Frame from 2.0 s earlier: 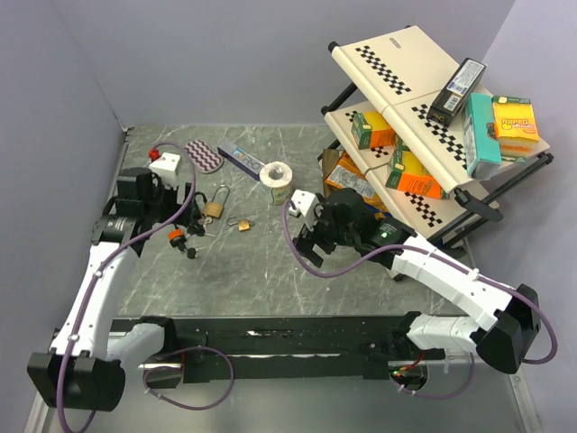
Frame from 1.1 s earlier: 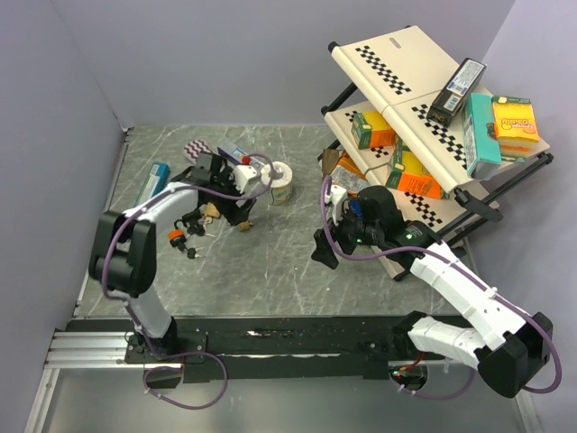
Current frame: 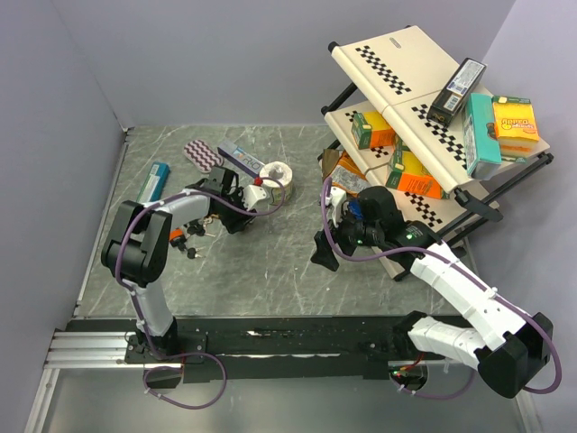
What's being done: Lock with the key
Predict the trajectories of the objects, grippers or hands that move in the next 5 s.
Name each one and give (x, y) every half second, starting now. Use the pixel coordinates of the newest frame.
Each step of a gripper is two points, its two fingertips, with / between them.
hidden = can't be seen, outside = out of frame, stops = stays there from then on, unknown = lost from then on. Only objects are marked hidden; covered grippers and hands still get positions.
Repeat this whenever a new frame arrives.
small brass padlock: hidden hidden (236, 222) (245, 223) (247, 222) (248, 222) (249, 225) (267, 222) (268, 230) (266, 237) (267, 239)
small silver key: hidden hidden (246, 224) (257, 229) hidden hidden hidden hidden hidden hidden hidden
robot's left gripper: (237, 217)/(244, 229) (234, 216)/(237, 226) (233, 218)/(235, 230) (245, 222)/(247, 234) (249, 221)/(250, 233) (250, 220)/(251, 233) (244, 208)/(248, 242) (232, 190)/(249, 227) (240, 204)/(253, 209) (250, 220)/(259, 226) (255, 246)/(262, 247)
robot's right gripper: (312, 259)/(327, 235) (307, 260)/(322, 239) (285, 242)/(299, 228) (256, 235)/(269, 223) (250, 229)/(258, 223) (250, 228)/(252, 226) (251, 227)/(251, 227) (271, 227)/(272, 226) (271, 237)/(272, 235) (268, 241)/(268, 239) (271, 243)/(271, 240)

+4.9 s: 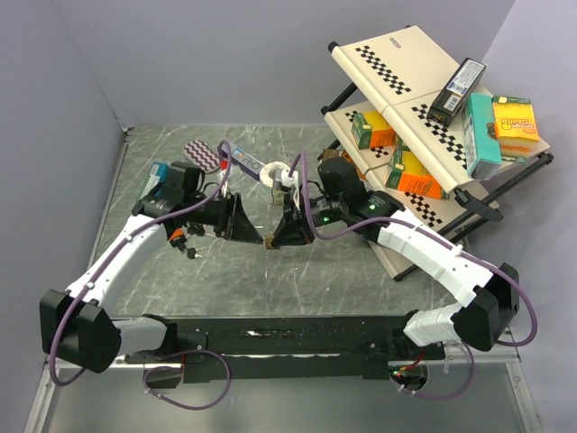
robot's left gripper: (256, 238)/(263, 240) (255, 241)/(259, 246) (256, 231)/(262, 232) (251, 244)/(258, 245) (227, 224)/(233, 248) (254, 231)/(256, 247) (261, 241)/(261, 242) (261, 242)/(262, 242) (263, 243)/(264, 243) (266, 243)/(266, 243) (270, 244)/(270, 244)
robot's right gripper: (270, 243)/(271, 240) (272, 241)/(272, 239) (271, 244)/(270, 241) (271, 241)/(271, 238) (274, 242)/(274, 239) (273, 242)/(273, 239) (273, 242)/(273, 239) (277, 256)/(277, 233) (277, 248)/(277, 242) stops

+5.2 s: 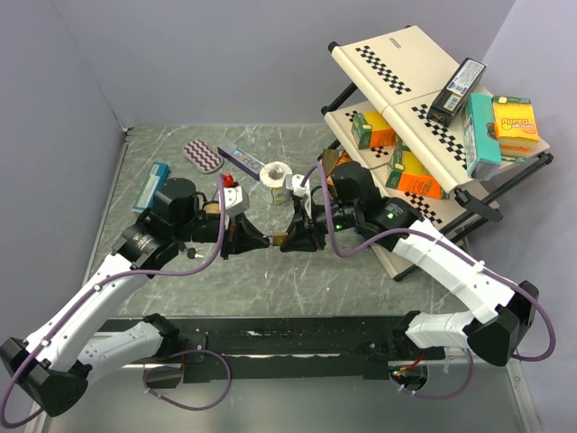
small brass padlock: (277, 239) (280, 244) (280, 246) (279, 248) (279, 251) (273, 249) (258, 240) (258, 237) (258, 239) (258, 241) (253, 242)
robot's left gripper: (271, 244)/(271, 244) (276, 248)/(276, 248) (276, 250)/(276, 250) (273, 252)/(273, 252) (272, 252)/(272, 253) (263, 249)/(263, 249) (251, 243)/(252, 243) (252, 240)/(252, 241) (252, 243)/(252, 243) (252, 244)/(252, 245) (246, 242)/(246, 242)
robot's right gripper: (278, 248)/(278, 244) (280, 254)/(280, 250) (281, 256)/(281, 252) (287, 249)/(286, 236) (290, 251)/(290, 246) (295, 250)/(295, 250) (308, 242)/(308, 242) (320, 235)/(320, 235) (325, 232)/(325, 232) (318, 238)/(328, 232) (286, 240)/(302, 218)

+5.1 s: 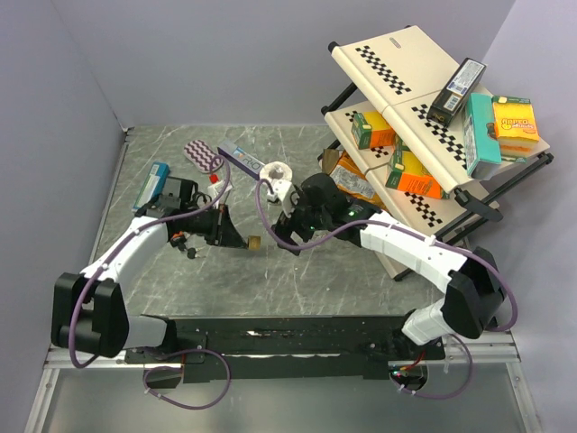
small brass padlock: (252, 243) (254, 246) hidden hidden hidden hidden (305, 242) (304, 238) stops
robot's left gripper: (247, 246)/(247, 246) (250, 247)/(250, 247) (250, 247)/(250, 247) (250, 247)/(250, 247) (229, 234)/(239, 233) (173, 191)/(198, 185) (170, 184)/(196, 181) (174, 188)/(199, 188) (176, 189)/(201, 190) (195, 196)/(219, 199) (200, 203)/(226, 204)
robot's right gripper: (279, 245)/(291, 218) (258, 253)/(262, 223) (255, 253)/(257, 227) (254, 252)/(254, 238) (267, 244)/(272, 232) (289, 247)/(299, 242) (298, 243)/(308, 240) (295, 240)/(313, 237) (283, 221)/(307, 212) (274, 194)/(295, 169) (270, 189)/(288, 161)

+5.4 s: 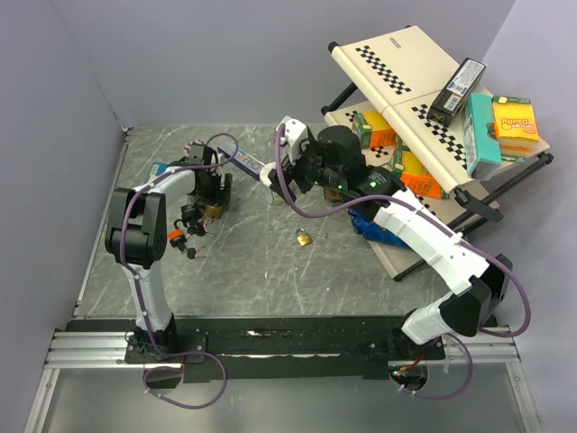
long-shackle brass padlock: (216, 203) (216, 205) (217, 204) (218, 188) (217, 186) (216, 180) (215, 180) (221, 184) (233, 189) (248, 207) (257, 223)
robot's left gripper: (205, 207)/(228, 208) (207, 209)/(230, 210) (212, 208)/(226, 208) (213, 190)/(228, 185) (217, 191)/(229, 182) (218, 185)/(227, 174) (223, 188)/(231, 176) (220, 190)/(228, 177) (202, 185)/(217, 165) (202, 194)/(219, 210) (225, 215)/(229, 240)
robot's right gripper: (270, 187)/(290, 158) (270, 185)/(292, 159) (270, 187)/(295, 167) (260, 182)/(287, 170) (241, 187)/(264, 182) (228, 189)/(249, 187) (222, 192)/(242, 189) (221, 189)/(224, 188) (234, 198)/(238, 198) (256, 217)/(257, 214) (268, 233)/(268, 229)

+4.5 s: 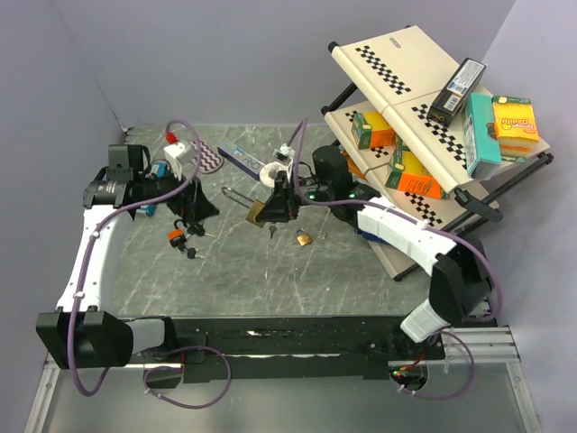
long-shackle brass padlock: (248, 207) (257, 223) (259, 233) (261, 232) (261, 233) (261, 236) (264, 240) (267, 246) (271, 249) (268, 249) (266, 249)
robot's left gripper: (202, 194)/(219, 211) (225, 215)/(229, 241) (244, 222)/(245, 235) (248, 238)/(248, 239) (252, 239)/(252, 241) (254, 242)/(254, 243) (259, 249)/(259, 251) (265, 257)/(265, 258) (277, 268)/(277, 269) (257, 258)/(258, 260) (255, 258)/(255, 259)
robot's right gripper: (256, 217)/(257, 215) (268, 233)/(268, 229) (270, 243)/(270, 238) (273, 239)/(272, 234) (273, 240)/(272, 234) (271, 242)/(271, 237) (270, 248)/(270, 243) (271, 252)/(271, 247) (249, 235)/(249, 235) (270, 230)/(267, 207) (285, 252)/(281, 222)

